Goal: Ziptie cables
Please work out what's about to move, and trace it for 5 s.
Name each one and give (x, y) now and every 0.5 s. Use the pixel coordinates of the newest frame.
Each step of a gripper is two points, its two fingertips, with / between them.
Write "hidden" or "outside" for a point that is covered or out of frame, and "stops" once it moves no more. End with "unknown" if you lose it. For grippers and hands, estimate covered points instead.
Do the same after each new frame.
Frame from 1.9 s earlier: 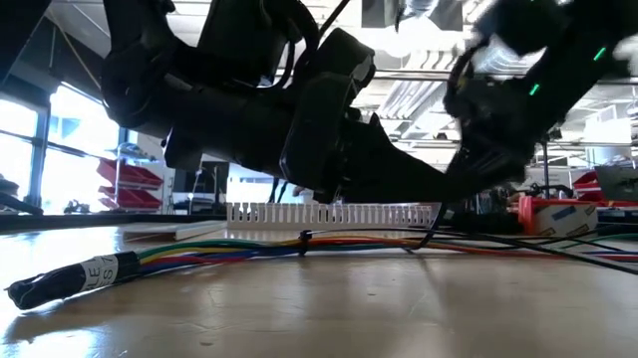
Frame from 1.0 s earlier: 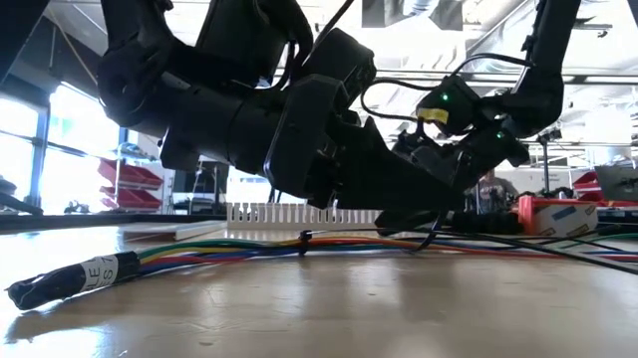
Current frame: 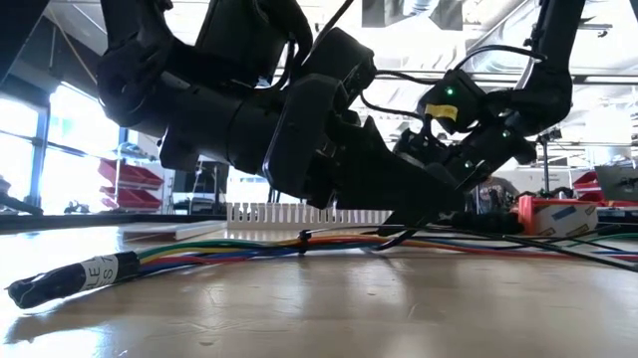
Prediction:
multicolored cable bundle: (324, 243) (326, 241) (328, 243) (329, 240) (327, 240) (326, 240) (325, 239) (325, 239) (346, 240) (351, 239) (351, 239)
black zip tie: (395, 241) (402, 238) (390, 242) (357, 238) (354, 241) (360, 237) (358, 234) (360, 234) (446, 174) (459, 183) (449, 213)
robot's left gripper: (464, 203)/(464, 203) (471, 184)/(471, 184) (454, 184)/(454, 184) (397, 203)/(397, 203) (399, 207)/(399, 207) (408, 197)/(408, 197) (410, 176)/(410, 176) (410, 178)/(410, 178) (407, 170)/(410, 168) (375, 197)/(380, 200) (416, 186)/(419, 189)
robot's right gripper: (380, 237)/(380, 237) (437, 199)/(437, 199) (408, 172)/(408, 172) (412, 149)/(412, 149) (473, 121)/(473, 121) (478, 116)/(469, 114) (447, 180)/(438, 166) (415, 156)/(413, 151) (456, 115)/(456, 115) (461, 164)/(461, 164) (443, 189)/(443, 189)

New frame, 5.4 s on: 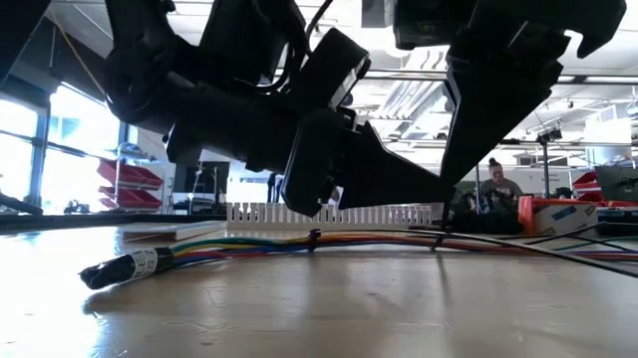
black zip tie: (441, 237) (437, 234) (435, 232) (436, 232) (438, 232) (438, 233) (435, 237) (418, 238) (387, 234) (371, 228) (366, 232)
robot's left gripper: (448, 189)/(454, 193) (453, 195)/(455, 196) (453, 195)/(453, 195) (461, 190)/(461, 190) (461, 190)/(461, 190) (460, 198)/(460, 198) (459, 200)/(459, 200) (458, 203)/(458, 203) (460, 202)/(460, 202) (367, 124)/(367, 124) (380, 177)/(380, 177)
robot's right gripper: (446, 182)/(446, 182) (439, 158)/(439, 158) (461, 141)/(457, 144) (437, 115)/(437, 115) (436, 119)/(436, 119) (466, 197)/(468, 196) (403, 228)/(413, 230) (403, 227)/(408, 235) (400, 219)/(402, 223) (402, 128)/(402, 132) (385, 183)/(394, 189)

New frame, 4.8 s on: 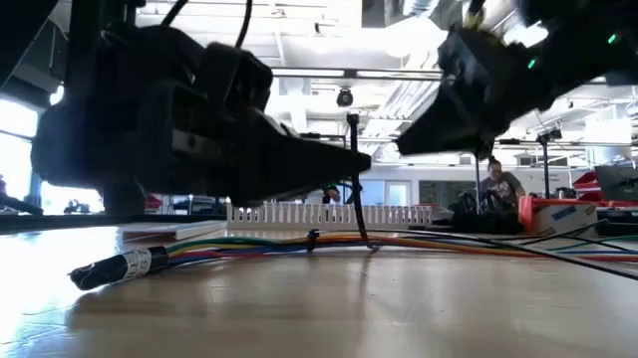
multicolored cable bundle: (349, 241) (349, 241) (349, 241) (347, 241) (346, 240) (346, 240) (345, 239) (344, 238) (349, 235) (360, 236) (365, 238)
black zip tie: (363, 231) (370, 234) (370, 234) (361, 234) (347, 232) (342, 231) (347, 230) (350, 230) (356, 226) (388, 225) (450, 230)
robot's left gripper: (372, 168)/(372, 168) (381, 177)/(381, 177) (381, 177)/(381, 177) (381, 177)/(381, 177) (381, 178)/(381, 178) (382, 177)/(382, 177) (394, 164)/(394, 164) (396, 161)/(396, 161) (400, 156)/(400, 155) (364, 153)/(361, 150) (358, 201)/(360, 203)
robot's right gripper: (394, 150)/(397, 155) (384, 221)/(400, 229) (400, 243)/(415, 249) (402, 244)/(415, 253) (404, 244)/(407, 247) (405, 174)/(405, 175) (425, 97)/(416, 107) (381, 109)/(384, 111) (391, 93)/(391, 93) (362, 142)/(362, 142) (437, 188)/(437, 188)

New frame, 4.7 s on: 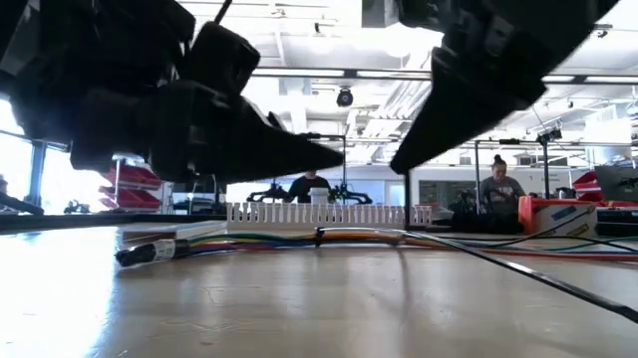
multicolored cable bundle: (365, 239) (365, 238) (365, 239) (354, 242) (338, 246) (335, 246) (329, 248) stops
black zip tie: (407, 227) (478, 233) (576, 242) (510, 229) (522, 235) (537, 239) (550, 243) (570, 240) (569, 239) (553, 240) (557, 242)
black zip tie: (473, 252) (473, 251) (475, 255) (428, 294) (401, 301) (416, 260) (420, 226) (420, 234) (417, 241) (411, 247) (410, 248)
robot's left gripper: (345, 166)/(344, 166) (382, 192)/(385, 196) (385, 221)/(390, 232) (371, 249)/(376, 256) (368, 256)/(369, 258) (368, 255)/(369, 257) (384, 219)/(385, 223) (440, 135)/(444, 132) (557, 126)/(572, 127) (599, 171)/(619, 175) (584, 167)/(607, 175)
robot's right gripper: (394, 171)/(394, 171) (479, 201)/(479, 201) (565, 206)/(565, 206) (507, 122)/(507, 122) (511, 162)/(511, 162) (551, 168)/(551, 168) (524, 162)/(524, 162) (592, 150)/(592, 150) (573, 129)/(573, 129) (561, 119)/(561, 119) (588, 114)/(588, 114)

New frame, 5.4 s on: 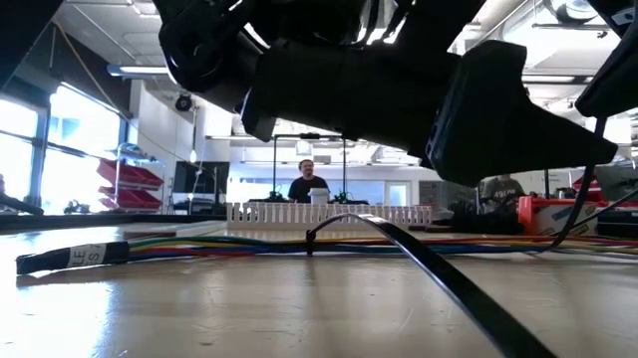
black zip tie: (557, 242) (557, 243) (530, 238) (529, 239) (528, 242) (525, 245) stops
black zip tie: (412, 246) (412, 246) (449, 260) (454, 260) (461, 260) stops
robot's left gripper: (593, 145)/(618, 148) (604, 149)/(605, 149) (548, 172)/(548, 172) (548, 158)/(548, 158) (547, 160)/(547, 160) (545, 169)/(545, 169) (544, 175)/(544, 175) stops
robot's right gripper: (587, 112)/(587, 112) (588, 112)/(583, 112) outside/(635, 69) (556, 85)/(556, 86) (529, 119)/(529, 119) (541, 120)/(541, 120) (533, 184)/(535, 189) (491, 209)/(506, 219) (480, 217)/(493, 225) (478, 229)/(490, 236) (477, 240)/(487, 249)

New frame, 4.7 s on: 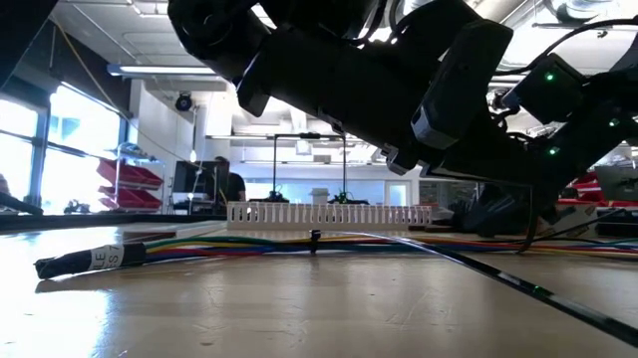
black zip tie: (525, 247) (523, 247) (524, 244) (526, 239) (528, 234) (528, 232) (528, 230) stops
robot's left gripper: (543, 177)/(543, 177) (544, 177)/(544, 177) (543, 177)/(543, 177) (543, 177)/(543, 177) (537, 177)/(537, 177) (527, 156)/(527, 156) (538, 157)/(538, 157) (536, 165)/(536, 165) stops
robot's right gripper: (471, 236)/(484, 243) (480, 242)/(490, 251) (481, 243)/(487, 249) (482, 239)/(482, 240) (460, 187)/(460, 187) (476, 147)/(476, 147) (484, 155)/(484, 155) (486, 145)/(486, 145) stops

